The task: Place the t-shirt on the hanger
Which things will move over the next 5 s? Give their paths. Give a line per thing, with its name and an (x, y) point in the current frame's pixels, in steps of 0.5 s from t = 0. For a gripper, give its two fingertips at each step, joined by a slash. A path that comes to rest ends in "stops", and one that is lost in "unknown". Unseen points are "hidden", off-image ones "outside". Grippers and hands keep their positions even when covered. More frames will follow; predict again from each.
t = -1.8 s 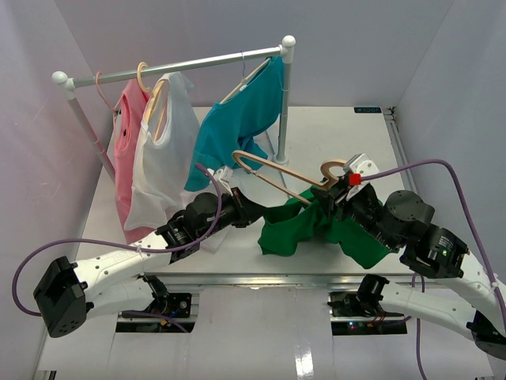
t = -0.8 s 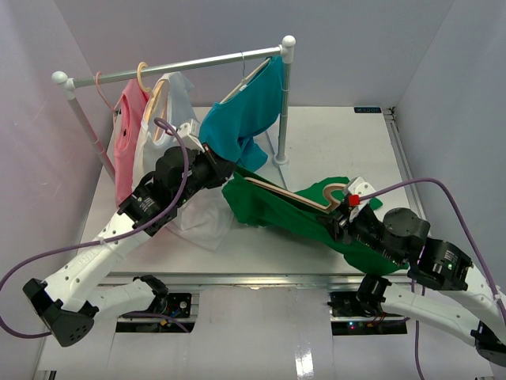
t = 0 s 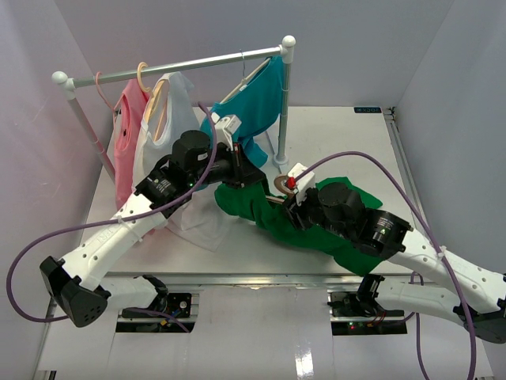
green t-shirt: (305, 218) (308, 225) (303, 229) (296, 233) (291, 238) (287, 239) (274, 236) (270, 237) (276, 233) (286, 221) (296, 227)
beige hanger: (283, 203) (293, 218) (289, 222) (282, 225) (278, 228) (284, 227) (279, 220) (277, 220) (277, 212) (289, 201) (294, 208)
robot's left gripper: (264, 176)/(265, 176) (229, 169)/(242, 183) (231, 204)/(234, 221) (245, 219)/(245, 235) (250, 235)/(250, 235) (254, 233)/(254, 234) (250, 224)/(250, 225) (246, 227)/(246, 228) (251, 218)/(251, 219) (253, 171)/(258, 187) (242, 179)/(249, 199)
robot's right gripper: (280, 210)/(289, 199) (287, 225)/(294, 213) (284, 239)/(288, 226) (275, 236)/(279, 223) (271, 241)/(274, 227) (277, 236)/(281, 223) (292, 220)/(301, 206) (293, 221)/(306, 194) (263, 197)/(272, 174) (278, 159)/(279, 157) (288, 192)/(289, 191)

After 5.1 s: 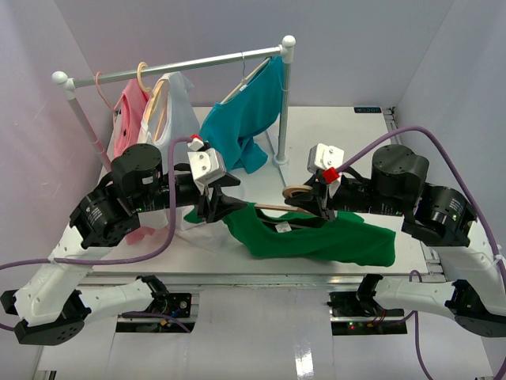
green t-shirt: (299, 232) (282, 237) (270, 237) (260, 238) (242, 237) (232, 236) (229, 238) (221, 243) (216, 249) (211, 251) (209, 251)
beige hanger: (294, 212) (271, 217) (260, 218) (253, 218) (234, 214) (217, 215) (211, 219) (200, 223) (192, 223) (184, 223) (179, 224)
robot's left gripper: (241, 183)/(247, 204) (248, 203)/(250, 223) (246, 219)/(247, 235) (248, 225)/(248, 225) (222, 223)/(222, 223) (206, 225)/(206, 225) (200, 230)/(200, 230) (187, 234)/(187, 234) (181, 233)/(181, 233) (180, 234)/(180, 234) (174, 236)/(174, 236)
robot's right gripper: (285, 198)/(285, 196) (256, 204)/(256, 203) (248, 205)/(248, 203) (251, 207)/(253, 190) (293, 188)/(310, 165) (301, 197)/(313, 185) (305, 192)/(305, 192) (294, 201)/(314, 184) (276, 165)/(301, 151) (218, 144)/(243, 134) (190, 146)/(217, 136)

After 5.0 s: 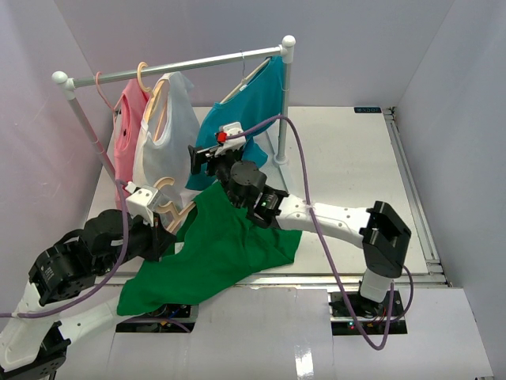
green t-shirt: (209, 251) (207, 251) (210, 233) (215, 210) (217, 188) (221, 166) (216, 162) (219, 160) stops
beige hanger: (179, 224) (177, 225) (186, 199) (197, 165) (197, 129) (203, 104) (196, 96) (203, 96) stops
teal t-shirt: (235, 127) (244, 122) (247, 121) (249, 122) (249, 121) (250, 119) (249, 117) (252, 118) (252, 119) (250, 120) (248, 120)
robot's left gripper: (175, 236)/(175, 236) (174, 238)/(174, 238) (175, 226)/(175, 226) (189, 182)/(189, 182) (189, 141)/(189, 141) (199, 114)/(199, 114) (192, 106)/(192, 106) (183, 109)/(211, 114) (159, 122)/(190, 130) (213, 190)/(230, 200) (208, 200)/(223, 213)
robot's right gripper: (191, 145)/(218, 136) (223, 151)/(249, 145) (268, 139)/(296, 135) (270, 146)/(296, 139) (268, 151)/(294, 143) (268, 154)/(292, 147) (266, 155)/(291, 147) (266, 155)/(293, 147) (273, 164)/(300, 155) (301, 183)/(328, 174) (308, 198)/(334, 188)

